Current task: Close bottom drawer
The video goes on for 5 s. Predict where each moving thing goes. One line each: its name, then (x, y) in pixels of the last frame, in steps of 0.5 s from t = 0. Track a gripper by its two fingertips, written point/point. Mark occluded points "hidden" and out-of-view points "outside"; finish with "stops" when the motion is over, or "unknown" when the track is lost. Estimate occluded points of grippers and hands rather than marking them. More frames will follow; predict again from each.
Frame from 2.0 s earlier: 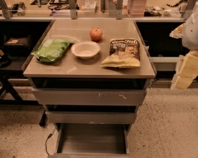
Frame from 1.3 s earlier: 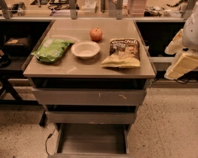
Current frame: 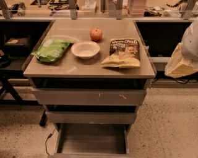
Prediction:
robot gripper with yellow fingers: (166, 70)/(166, 74) (157, 100)/(157, 103) (153, 115)/(153, 118) (151, 123)/(152, 126) (143, 140)/(143, 143) (137, 154)/(137, 154) (134, 157)/(135, 157) (132, 157)/(133, 157) (129, 157)/(129, 157) (126, 157)/(127, 157) (126, 157)/(127, 157)

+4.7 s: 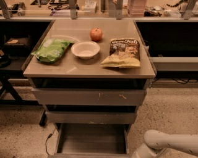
robot gripper with yellow fingers: (126, 157)/(127, 157) (125, 157)/(126, 157) (123, 157)/(123, 157) (121, 157)/(122, 157) (119, 157)/(120, 157) (118, 157)/(119, 157) (117, 157)/(118, 157) (115, 157)/(116, 157) stops

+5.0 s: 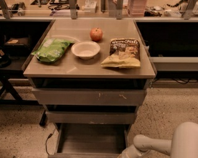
grey wooden drawer: (92, 142) (92, 138) (92, 133) (92, 131) stops
robot gripper with yellow fingers: (114, 157)/(115, 157) (114, 157)/(115, 157) (114, 157)/(115, 157) (114, 157)/(115, 157) (114, 157)/(114, 157) (112, 157)/(113, 157) (110, 155)/(110, 157) (107, 151)/(107, 153) (105, 148)/(106, 150) stops

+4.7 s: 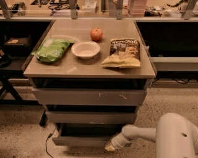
grey wooden drawer: (92, 131) (92, 131) (93, 128) (93, 125) stops
robot gripper with yellow fingers: (105, 147)/(105, 149) (105, 147)/(105, 149) (107, 141)/(106, 153) (109, 136)/(106, 157) (108, 137)/(105, 157) (105, 144)/(105, 151) (104, 145)/(104, 147) (103, 142)/(103, 144) (102, 140)/(102, 142) (102, 139)/(102, 141) (101, 138)/(101, 140)

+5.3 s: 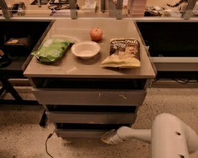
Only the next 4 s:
robot gripper with yellow fingers: (101, 138)/(101, 140) (102, 137)/(101, 143) (104, 133)/(99, 152) (105, 133)/(100, 153) (109, 133)/(102, 154) (129, 132)/(116, 152) (148, 131)/(129, 149) (153, 134)/(134, 151) (164, 145)/(148, 157)

